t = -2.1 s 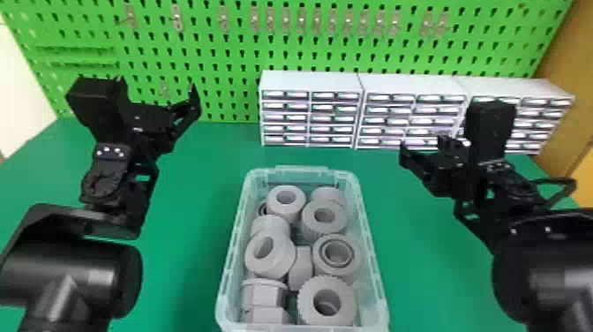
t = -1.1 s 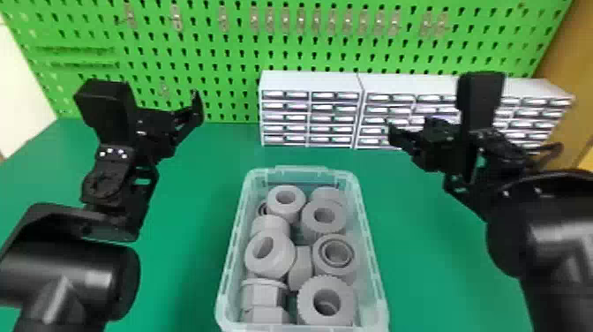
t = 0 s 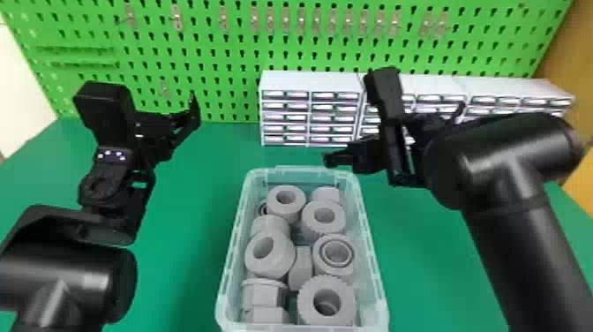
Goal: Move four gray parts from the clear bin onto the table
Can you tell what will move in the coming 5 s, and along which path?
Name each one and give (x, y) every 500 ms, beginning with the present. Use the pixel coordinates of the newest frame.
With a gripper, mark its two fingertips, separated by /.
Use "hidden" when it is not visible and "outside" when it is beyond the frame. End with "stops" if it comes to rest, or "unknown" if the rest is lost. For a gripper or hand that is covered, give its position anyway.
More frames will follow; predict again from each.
robot's left gripper: (132, 87)/(195, 96) (137, 92)/(198, 101) (140, 93)/(201, 103) (141, 93)/(201, 103) (142, 94)/(202, 104) (143, 95)/(203, 105) stops
robot's right gripper: (323, 155)/(348, 146) (315, 195)/(340, 186) (324, 214)/(348, 207) (320, 214)/(345, 206) (305, 217)/(329, 208) (303, 219)/(327, 210) (302, 226)/(324, 217) (303, 227)/(326, 218) (301, 220)/(323, 210) (300, 224)/(322, 213) (304, 223)/(314, 218)

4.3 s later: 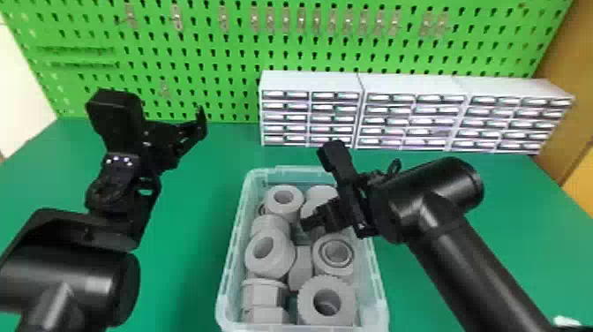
gray toothed gear: (322, 218) (323, 219) (324, 218) (323, 206) (343, 183) (384, 183) (404, 221) (419, 254) (416, 262) (415, 267) (417, 267)
robot's left gripper: (143, 99)/(202, 108) (143, 99)/(203, 108) (142, 99)/(202, 109) (143, 99)/(202, 109) (143, 100)/(202, 110) (143, 101)/(202, 110) (145, 100)/(204, 109) (150, 102)/(208, 111) (153, 103)/(211, 112) stops
robot's right gripper: (301, 222)/(323, 211) (301, 225)/(320, 216) (305, 215)/(312, 211) (301, 198)/(309, 193) (316, 172)/(324, 168) (362, 174)/(371, 171) (396, 207)/(406, 205) (399, 246)/(408, 244) (396, 256)/(405, 254) (388, 249)/(415, 242) (384, 215)/(412, 206)

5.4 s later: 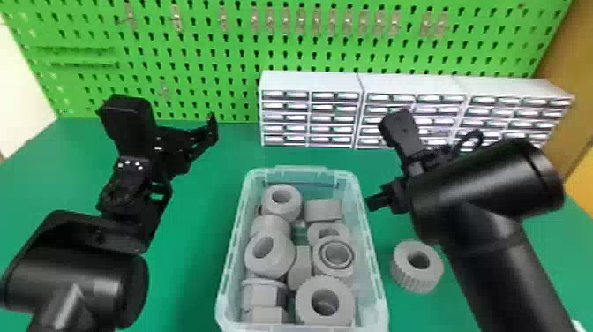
robot's left gripper: (157, 106)/(214, 114) (159, 107)/(216, 116) (159, 108)/(216, 117) (161, 109)/(217, 118) (161, 111)/(216, 121) (161, 114)/(215, 125) (164, 116)/(217, 127) (167, 117)/(220, 128) stops
robot's right gripper: (370, 199)/(398, 187) (338, 200)/(364, 184) (328, 205)/(353, 189) (319, 222)/(343, 205) (316, 234)/(341, 217) (319, 239)/(344, 221) (324, 237)/(348, 219) (332, 235)/(357, 217) (322, 237)/(347, 219) (314, 245)/(337, 228) (309, 256)/(332, 241)

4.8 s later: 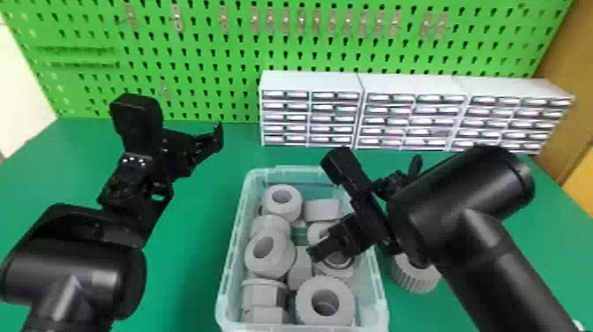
gray bearing: (335, 260) (335, 260) (335, 259) (335, 258) (335, 258) (335, 252) (343, 224) (375, 195) (423, 205) (452, 225) (464, 237)
robot's left gripper: (168, 112)/(221, 123) (168, 113)/(221, 124) (169, 114)/(221, 125) (168, 116)/(220, 127) (166, 119)/(218, 129) (167, 120)/(219, 131) (167, 122)/(218, 132) (166, 125)/(218, 135) (170, 124)/(221, 134) (175, 126)/(225, 136) (179, 129)/(228, 139)
robot's right gripper: (309, 252)/(332, 235) (308, 263)/(331, 249) (306, 267)/(329, 252) (303, 267)/(325, 253) (311, 263)/(319, 258) (313, 260)/(320, 255) (319, 231)/(327, 226) (353, 191)/(361, 187) (414, 207)/(423, 205) (435, 224)/(445, 222) (446, 238)/(456, 236)

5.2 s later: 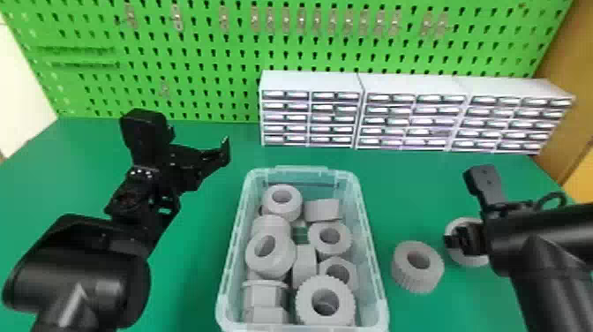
gray bearing: (469, 242) (462, 249) (458, 250) (458, 249) (458, 249) (458, 249) hidden hidden hidden hidden hidden
robot's right gripper: (447, 240)/(456, 238) (441, 244)/(462, 240) (439, 246)/(460, 242) (428, 206)/(453, 199) (390, 171)/(417, 160) (346, 176)/(372, 161) (309, 199)/(332, 184) (289, 228)/(310, 211) (290, 233)/(310, 216) (288, 229)/(308, 211) (278, 228)/(296, 208)

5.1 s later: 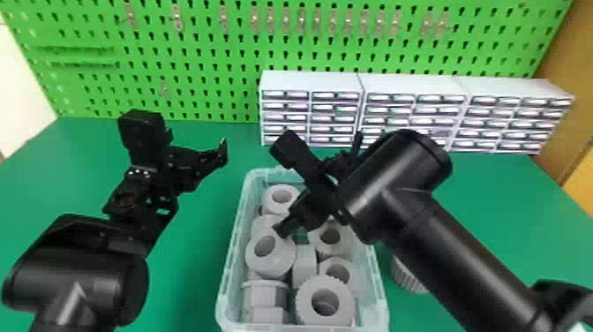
smooth gray ring: (270, 254) (270, 254) (272, 255) (279, 249) (286, 231) (292, 212) (348, 199) (417, 187) (415, 206) (413, 218) (411, 227)
robot's right gripper: (275, 227)/(292, 208) (254, 234)/(270, 213) (263, 245)/(279, 224) (272, 240)/(281, 228) (273, 231)/(280, 221) (282, 203)/(290, 194) (344, 156)/(355, 149) (419, 172)/(431, 168) (418, 192)/(430, 191) (409, 206)/(420, 204) (414, 214)/(425, 212)

